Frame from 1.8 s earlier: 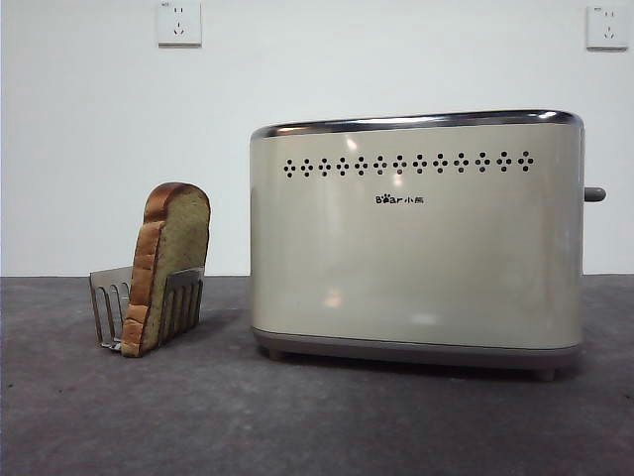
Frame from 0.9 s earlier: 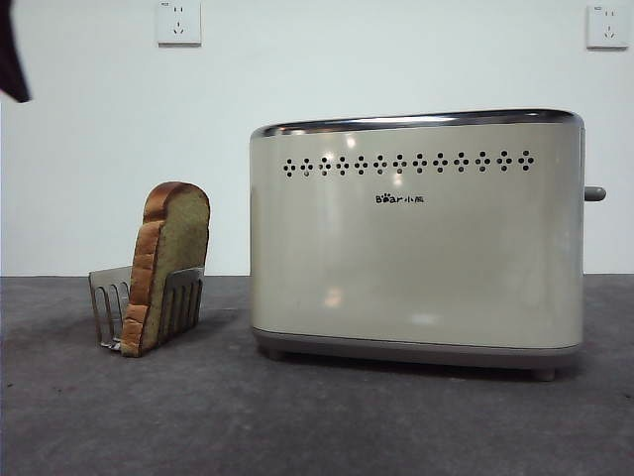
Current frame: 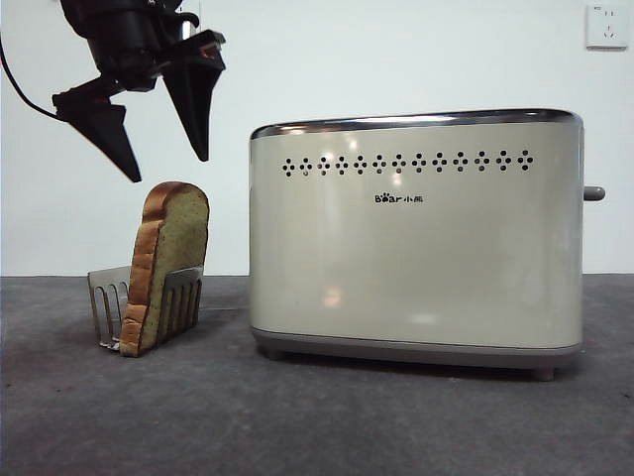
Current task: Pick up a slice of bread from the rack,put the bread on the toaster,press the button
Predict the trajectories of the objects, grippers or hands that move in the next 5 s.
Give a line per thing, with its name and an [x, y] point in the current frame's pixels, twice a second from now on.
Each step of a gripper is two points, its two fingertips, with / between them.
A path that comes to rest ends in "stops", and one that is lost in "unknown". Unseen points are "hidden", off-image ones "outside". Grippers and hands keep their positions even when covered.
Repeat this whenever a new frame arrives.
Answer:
slice of bread: [166, 268] [166, 268] [161, 268] [159, 265] [184, 126] [235, 9] [370, 7] [373, 41] [372, 54] [386, 79] [397, 115]
left gripper: [137, 181]/[204, 161] [135, 211]/[208, 195] [154, 215]/[193, 215] [165, 213]/[180, 216] outside outside outside outside outside [388, 48]/[394, 45] [399, 79]/[405, 77]

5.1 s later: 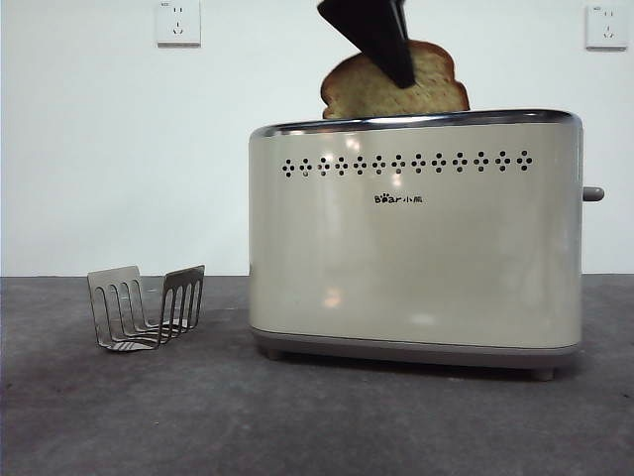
slice of bread: [399, 123] [411, 127] [416, 129] [417, 130] [419, 145] [416, 182] [416, 192] [415, 199] [415, 199] [415, 199] [416, 173]
grey toaster lever: [593, 194] [593, 194] [593, 194] [593, 195] [593, 210] [592, 248] [592, 263] [591, 272] [591, 272] [591, 272] [592, 235]
right gripper: outside outside [605, 78]/[608, 82] [587, 132]/[590, 136] [576, 196]/[579, 200] [575, 234]/[578, 238] [574, 249]/[577, 253] [573, 258]/[576, 262] [573, 258]/[576, 262] [574, 259]/[577, 263] [590, 224]/[593, 228]

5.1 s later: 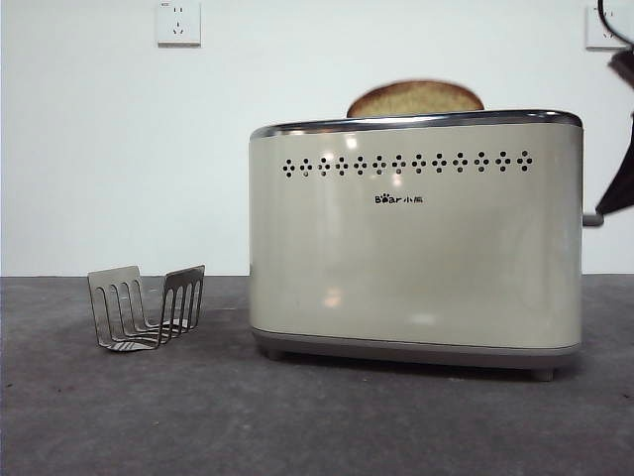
slice of bread: [416, 162] [416, 147] stops
right gripper: [596, 210]/[599, 214] outside outside outside outside outside [628, 42]/[631, 45] [626, 46]/[629, 49] outside outside outside

